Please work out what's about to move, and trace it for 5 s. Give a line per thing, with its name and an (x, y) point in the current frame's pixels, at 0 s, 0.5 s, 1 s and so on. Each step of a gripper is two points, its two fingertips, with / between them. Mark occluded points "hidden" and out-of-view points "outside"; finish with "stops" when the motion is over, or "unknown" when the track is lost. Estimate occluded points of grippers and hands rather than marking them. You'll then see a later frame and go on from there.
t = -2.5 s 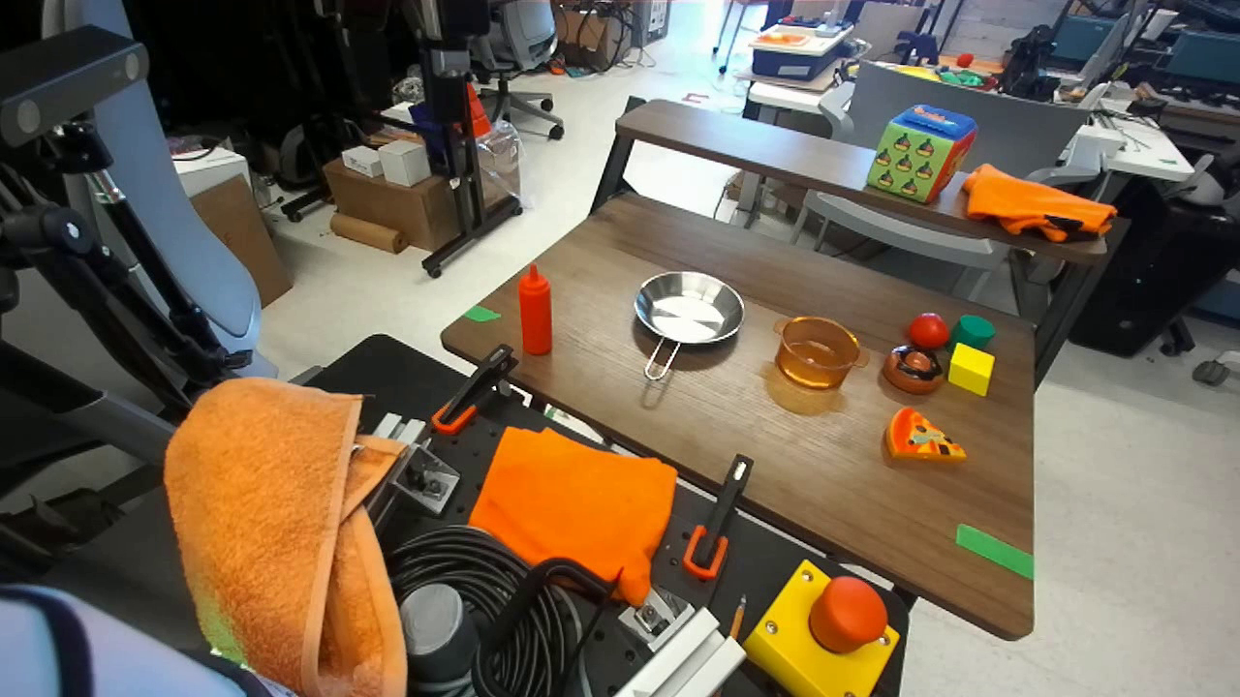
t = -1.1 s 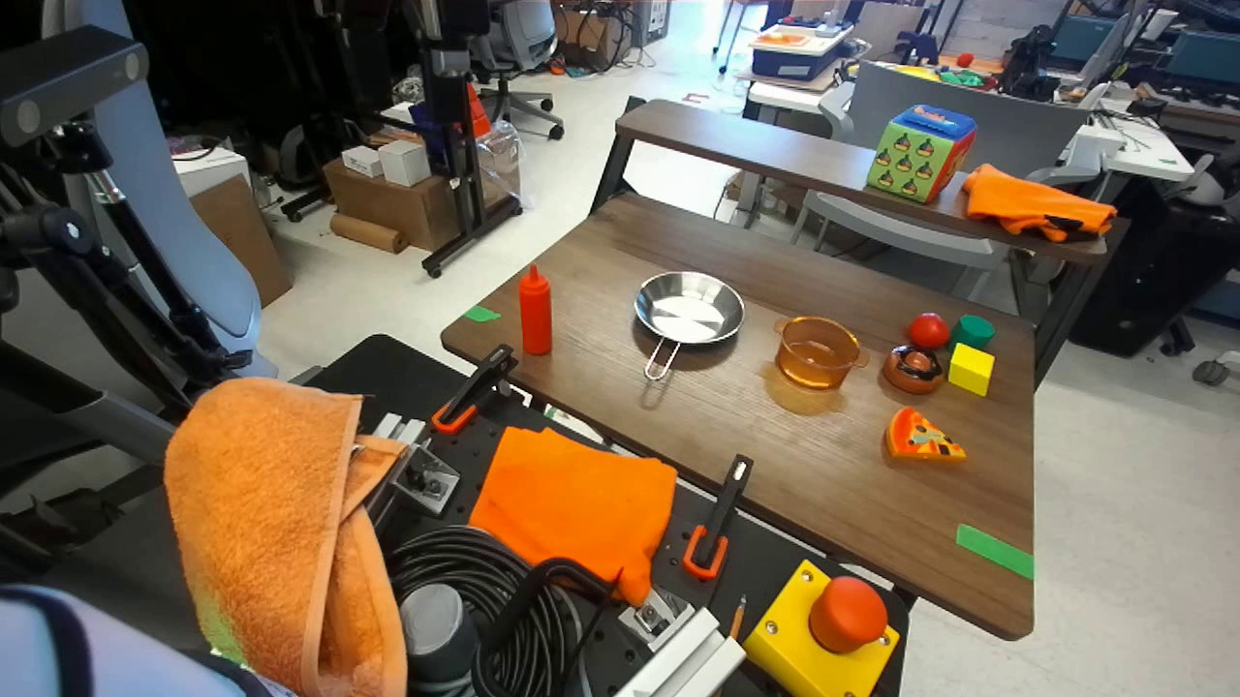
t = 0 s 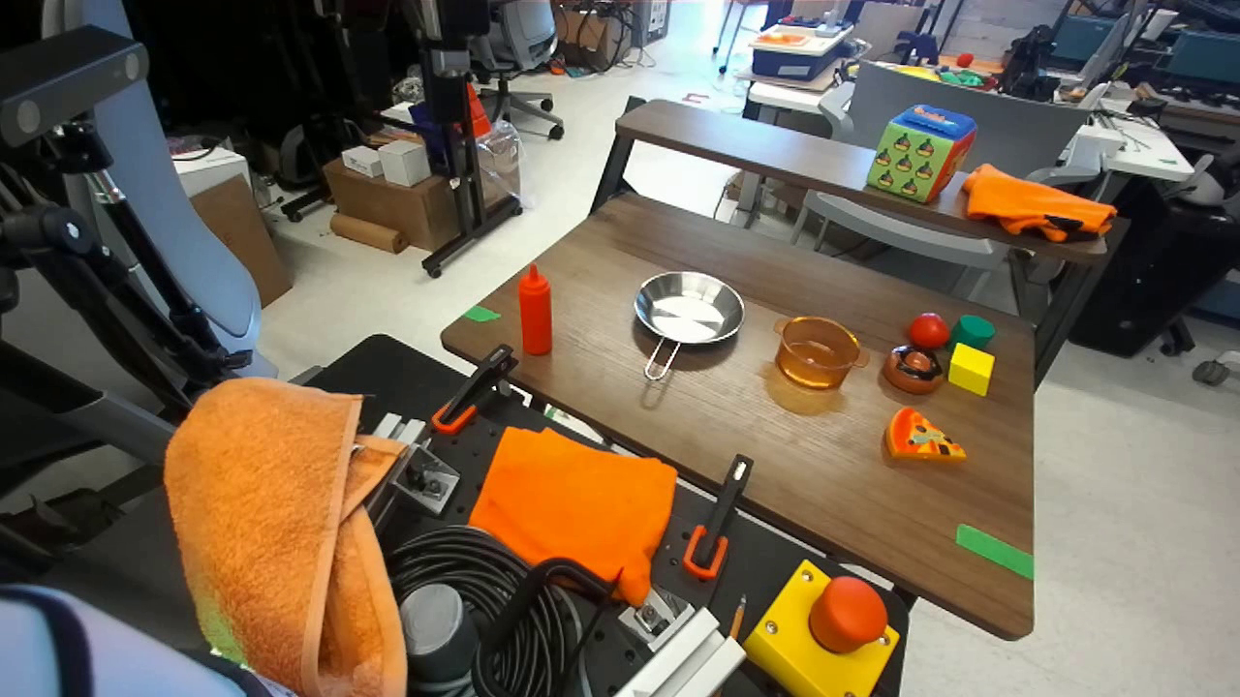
black two-finger robot gripper: (457, 176)/(451, 145) (457, 176)/(451, 145) (457, 176)/(451, 145) (457, 176)/(451, 145) (457, 176)/(451, 145) (457, 174)/(451, 144) (445, 132)/(443, 109) (417, 37)/(424, 32) (411, 19)/(418, 17) stops

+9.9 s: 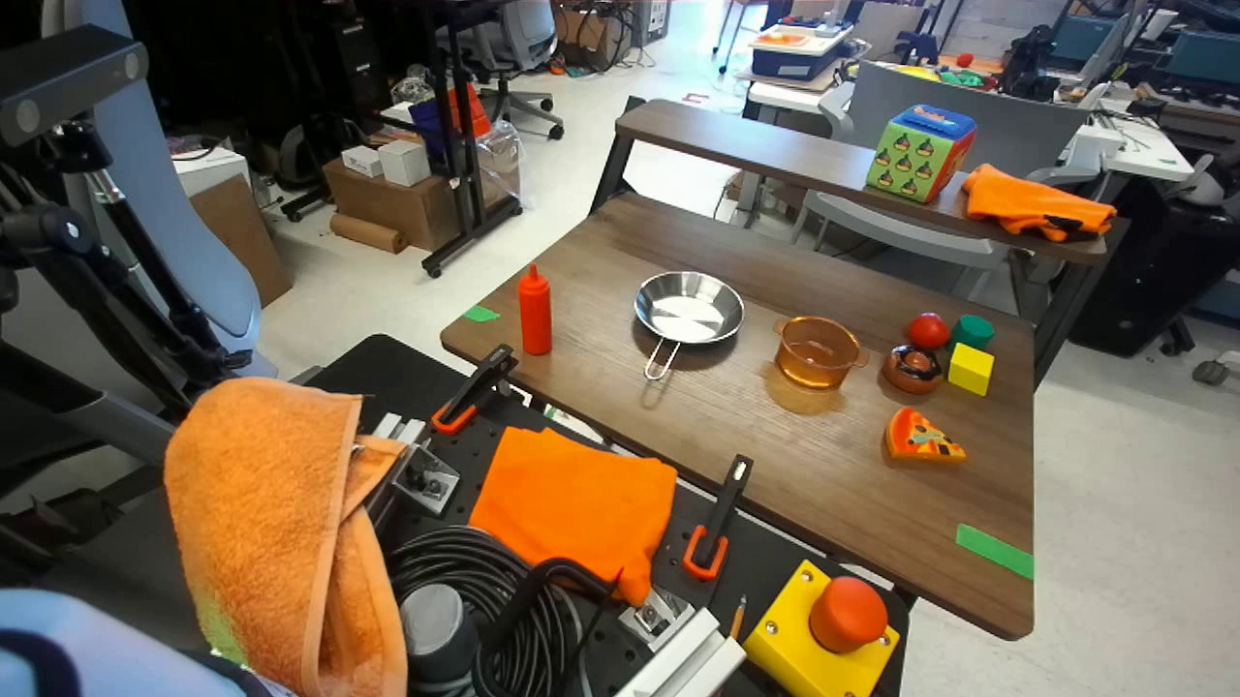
black two-finger robot gripper: outside outside outside outside (829, 21)/(701, 19) outside outside (813, 66)/(689, 58) (791, 80)/(678, 61) (747, 109)/(651, 58) (716, 105)/(620, 66)

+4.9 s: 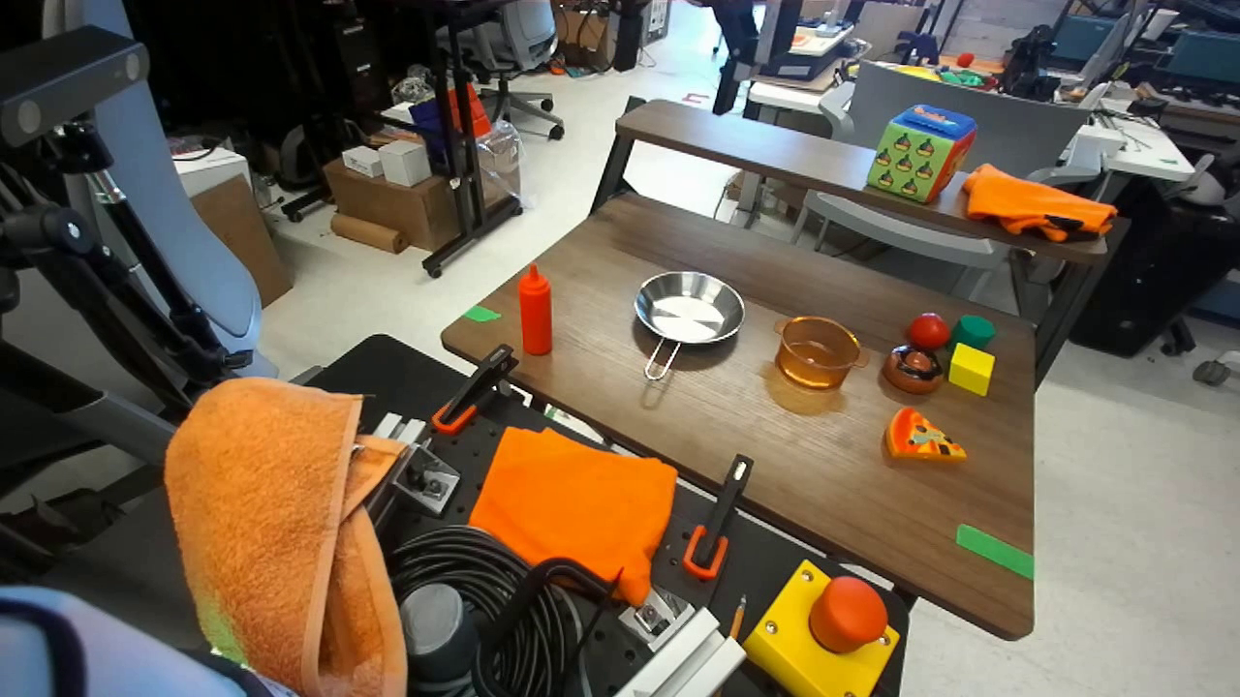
black two-finger robot gripper: (721, 112)/(624, 70) (704, 83)/(608, 55) (711, 78)/(612, 57) (719, 75)/(617, 60) (727, 72)/(623, 62) (702, 69)/(606, 59) (637, 69)/(551, 44) (608, 82)/(524, 61) (595, 99)/(508, 93) (593, 108)/(501, 122) (608, 111)/(515, 136)

